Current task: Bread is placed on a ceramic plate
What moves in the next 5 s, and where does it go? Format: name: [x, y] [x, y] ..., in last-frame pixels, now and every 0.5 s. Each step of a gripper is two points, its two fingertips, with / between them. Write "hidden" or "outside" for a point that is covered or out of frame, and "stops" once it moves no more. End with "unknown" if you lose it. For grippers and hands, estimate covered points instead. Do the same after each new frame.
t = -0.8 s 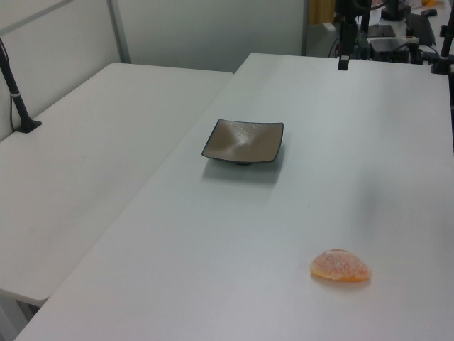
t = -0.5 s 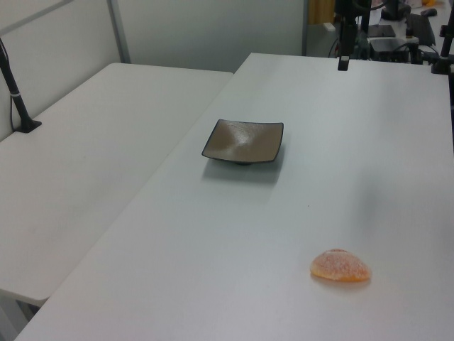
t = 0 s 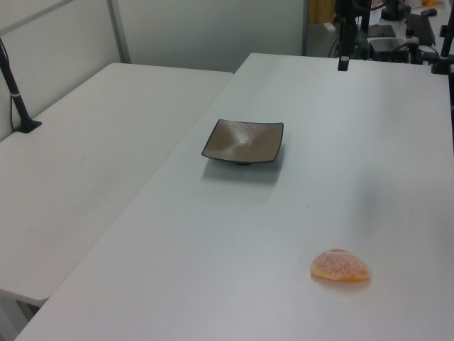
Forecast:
gripper: [341, 58]/[341, 71] [340, 59]/[341, 72] [343, 63]/[346, 77] [351, 88]/[360, 106] [369, 128]/[385, 151] [360, 172]/[374, 197] [350, 208]/[362, 234] [347, 234]/[356, 263] [344, 245]/[352, 275] [343, 250]/[351, 281] [344, 263]/[349, 279]

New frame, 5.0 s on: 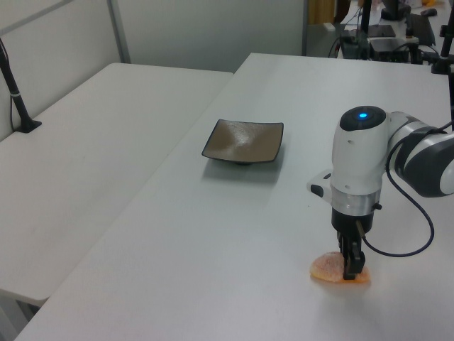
bread roll: [340, 269] [336, 263] [327, 212] [310, 138] [295, 106] [267, 110] [250, 122] [246, 137] stops
gripper: [344, 263]/[348, 279] [342, 264]/[344, 272] [333, 214]/[334, 221] [316, 136]/[316, 141] [301, 107]/[301, 111] [268, 106]/[267, 111] [255, 124]/[254, 129] [251, 135]/[250, 145] [251, 124]/[248, 143] [271, 79]/[266, 97] [327, 39]/[319, 54]

